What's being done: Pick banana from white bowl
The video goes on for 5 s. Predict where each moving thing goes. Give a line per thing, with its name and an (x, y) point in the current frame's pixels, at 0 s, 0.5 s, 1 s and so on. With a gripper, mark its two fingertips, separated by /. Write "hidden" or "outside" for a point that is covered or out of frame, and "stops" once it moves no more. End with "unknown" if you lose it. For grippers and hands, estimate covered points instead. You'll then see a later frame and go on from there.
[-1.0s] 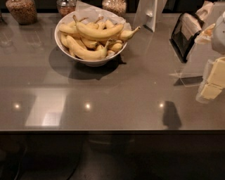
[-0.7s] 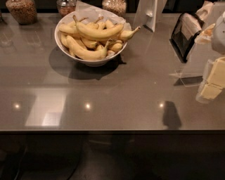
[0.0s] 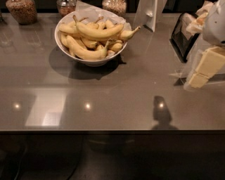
robot gripper: (189, 89)/(187, 30) (167, 70)/(168, 15) (144, 52)/(149, 1) (127, 47)/(134, 0) (123, 47)/(131, 0) (114, 50)/(116, 3) (108, 49)/(109, 8) (104, 46)/(104, 14) (101, 43)/(100, 20) (100, 42)/(100, 25) (100, 40)/(100, 25)

